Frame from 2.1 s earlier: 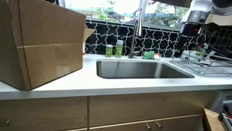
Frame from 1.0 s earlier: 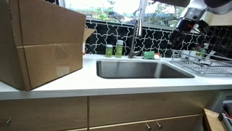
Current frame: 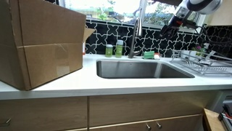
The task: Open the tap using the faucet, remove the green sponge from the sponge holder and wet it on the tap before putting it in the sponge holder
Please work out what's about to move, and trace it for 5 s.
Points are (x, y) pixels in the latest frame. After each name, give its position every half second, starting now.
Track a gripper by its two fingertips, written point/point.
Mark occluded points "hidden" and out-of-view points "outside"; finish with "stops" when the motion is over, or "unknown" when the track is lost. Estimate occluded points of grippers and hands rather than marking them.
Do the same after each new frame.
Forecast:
gripper: (167, 41)/(160, 40) (159, 40)/(152, 40) (155, 43)/(147, 43) (153, 44)/(145, 43) (149, 45)/(142, 45) (148, 47)/(141, 47) (148, 47)/(141, 47) (150, 47)/(143, 47) (150, 47)/(143, 48) (150, 49)/(143, 48) (154, 46)/(146, 45)

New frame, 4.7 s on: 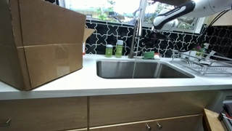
gripper: (151, 48)/(144, 47) (157, 44)/(149, 42) (160, 44)/(152, 41) (159, 44)/(151, 42) (158, 49)/(150, 47) (156, 51)/(148, 48) (152, 53)/(147, 51) (152, 54)/(147, 52) (152, 53)/(147, 51) (151, 53)/(150, 53) (151, 53)/(150, 53)

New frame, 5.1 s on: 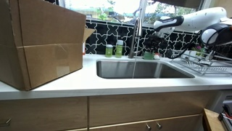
green sponge: (149, 55) (149, 55) (149, 55) (149, 55) (149, 53) (150, 51) (150, 50) (151, 46) (154, 39) stops
gripper: (152, 54)/(150, 53) (154, 55)/(148, 52) (153, 55)/(150, 53) (152, 54)/(150, 53) (151, 54)/(151, 53) (152, 49)/(151, 49) (152, 46)/(152, 46) (153, 42)/(153, 42) (155, 36)/(155, 36) stops

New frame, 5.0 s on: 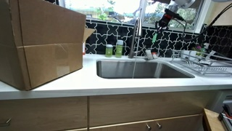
green sponge: (155, 38) (152, 41) (151, 45) (149, 46) (145, 47) (140, 47) (138, 47) (139, 48) (141, 50) stops
gripper: (156, 36)/(156, 35) (154, 39)/(154, 38) (153, 43)/(153, 43) (152, 45)/(151, 45) (146, 47)/(146, 47) (142, 47)/(142, 47) (140, 46)/(140, 46) (142, 47)/(141, 48) (143, 49)/(143, 49) stops

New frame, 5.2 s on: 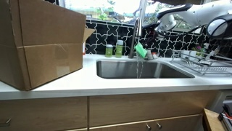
green sponge: (141, 50) (146, 50) (150, 51) (151, 50) (152, 50) (151, 53) stops
gripper: (143, 49)/(143, 49) (146, 50)/(146, 50) (152, 48)/(152, 48) (155, 45)/(155, 45) (154, 47)/(153, 47) (153, 50)/(152, 50) (155, 48)/(150, 46) (157, 46)/(149, 43) (164, 36)/(155, 33) (173, 32)/(163, 30) (171, 31)/(163, 30)

